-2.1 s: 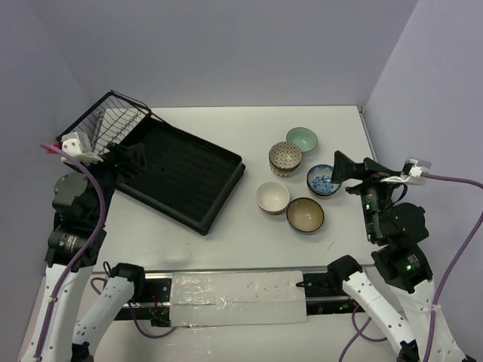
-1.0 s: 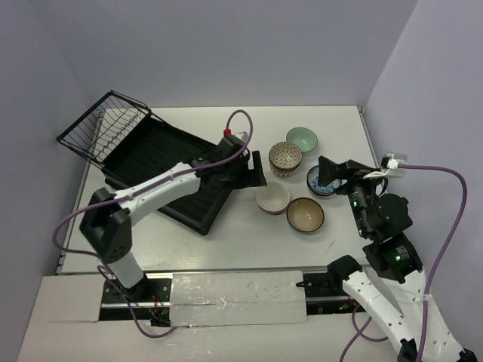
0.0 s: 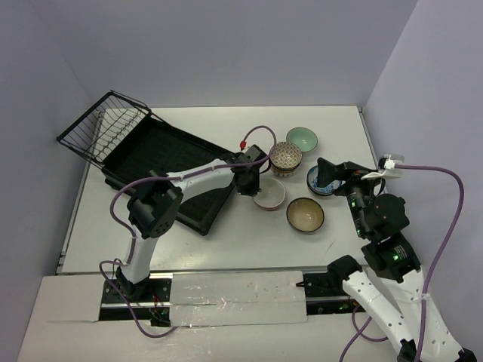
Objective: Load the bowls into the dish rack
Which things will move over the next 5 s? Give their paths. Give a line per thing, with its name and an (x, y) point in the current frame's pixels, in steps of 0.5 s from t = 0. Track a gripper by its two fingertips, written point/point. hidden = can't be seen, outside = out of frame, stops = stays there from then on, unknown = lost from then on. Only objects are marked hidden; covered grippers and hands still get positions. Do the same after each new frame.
red bowl with white interior: (269, 194) (262, 190) hidden (103, 96) (110, 108) (116, 114) (123, 113) (128, 113) stops
robot's left gripper: (254, 194)/(254, 194) (234, 163)/(235, 163) (115, 86)/(116, 86) (93, 90)/(94, 90) (102, 100)/(103, 101) (110, 106)/(110, 107) (117, 107)/(118, 107) (123, 109)/(126, 110) (130, 113)/(135, 116) (138, 116)/(146, 120) (147, 114)/(162, 120)
robot's right gripper: (320, 158)/(346, 162) (318, 159)/(345, 162) (316, 160)/(342, 163) (310, 163)/(336, 165) stops

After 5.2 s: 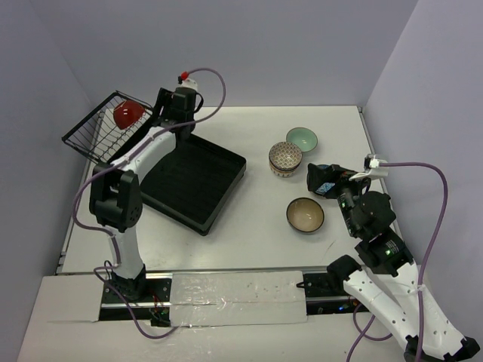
teal bowl with tan interior: (305, 215) (305, 215) (305, 215) (304, 215) (298, 212) (256, 181) (166, 127) (94, 112) (84, 129) (95, 136) (97, 138)
robot's left gripper: (154, 110)/(171, 115) (229, 137)/(253, 136) (269, 200)/(291, 204) (283, 205)/(298, 209) (286, 209)/(286, 209) (255, 177)/(256, 177) (133, 120)/(133, 120) (86, 105)/(86, 105) (74, 121)/(75, 121) (86, 127)/(86, 127) (92, 130)/(92, 130)
robot's right gripper: (310, 164)/(336, 167) (315, 164)/(342, 170) (325, 163)/(351, 171) (327, 163)/(354, 172) (328, 163)/(354, 172) (327, 163)/(353, 172) (323, 164)/(349, 171) (320, 167)/(346, 172) stops

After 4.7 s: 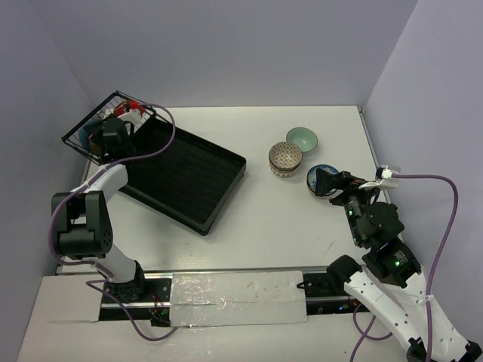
teal bowl with tan interior: (95, 137) (98, 138) (105, 139) (111, 137) stops
robot's left gripper: (87, 128)/(88, 128) (94, 131)/(94, 131) (102, 135)/(103, 136) (111, 136)/(114, 137) (131, 154)/(136, 157) (150, 136)/(160, 138) (189, 125)/(208, 126) (206, 138)/(215, 136) (162, 140)/(184, 132) (144, 148)/(169, 139) (145, 150)/(170, 143)
robot's right gripper: (318, 168)/(344, 173) (319, 168)/(344, 173) (319, 168)/(344, 173) (319, 168)/(344, 173) (319, 168)/(344, 173) (319, 168)/(344, 173) (313, 168)/(339, 173) (311, 166)/(338, 175) (312, 152)/(335, 164) (300, 149)/(319, 158) (296, 158)/(307, 164)

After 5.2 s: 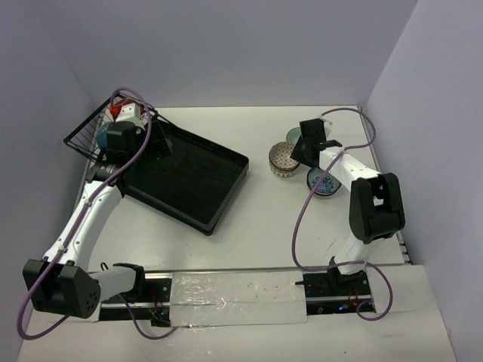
brown lattice-patterned bowl: (285, 156) (285, 156) (284, 155) (273, 143) (256, 152) (256, 153) (254, 155) (253, 155) (252, 155) (244, 153) (206, 142)
robot's left gripper: (145, 150)/(170, 143) (147, 150)/(172, 143) (150, 150)/(175, 144) (178, 151)/(202, 149) (212, 152)/(233, 153) (217, 149)/(235, 150) (214, 142)/(232, 144) (229, 151)/(239, 152) (237, 149)/(237, 149) (229, 151)/(229, 151) (189, 129)/(189, 129)
robot's right gripper: (295, 156)/(305, 161) (298, 157)/(302, 159) (299, 156)/(300, 156) (292, 141)/(293, 142) (273, 148)/(274, 148) (274, 149)/(275, 149) (272, 150)/(273, 150) (271, 150)/(272, 150) (270, 150)/(271, 150) (257, 149)/(274, 147) (263, 155)/(289, 152)

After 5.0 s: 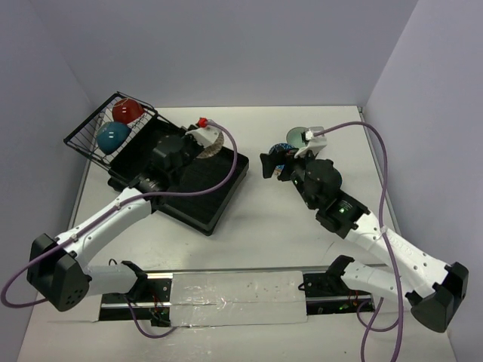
brown lattice-patterned bowl: (207, 142) (185, 135) (185, 140) (186, 140) (189, 142) (192, 142) (190, 144) (191, 146) (191, 146) hidden (191, 146)
robot's left gripper: (192, 131)/(192, 131) (178, 127)/(178, 127) (183, 136)/(183, 136) (185, 134)/(185, 134) (190, 138)/(190, 138) (194, 139)/(194, 139) (192, 140)/(192, 141) (193, 140)/(193, 143) (187, 138)/(192, 149) (199, 108)/(227, 117) (230, 131)/(257, 134)
robot's right gripper: (262, 154)/(288, 151) (271, 161)/(297, 160) (275, 161)/(302, 161) (274, 163)/(301, 163) (274, 163)/(301, 163) (274, 163)/(301, 163) (274, 163)/(301, 163) (275, 162)/(302, 162) (278, 161)/(305, 162) (307, 162)/(331, 173) (329, 172)/(349, 189)

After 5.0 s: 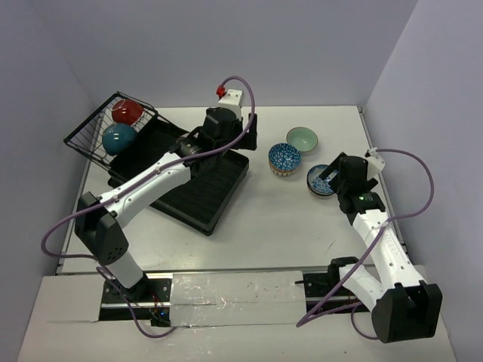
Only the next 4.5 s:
blue geometric-patterned bowl: (285, 159) (285, 159) (285, 159) (285, 159) (284, 160) (281, 165) (277, 195) (279, 207) stops
robot's left gripper: (229, 130)/(256, 133) (260, 138)/(279, 140) (266, 149)/(278, 150) (267, 152)/(274, 153) (268, 156)/(272, 157) (268, 158)/(270, 159) (261, 189)/(263, 189) (258, 198)/(268, 203) (266, 188)/(274, 192) (266, 196)/(269, 198)

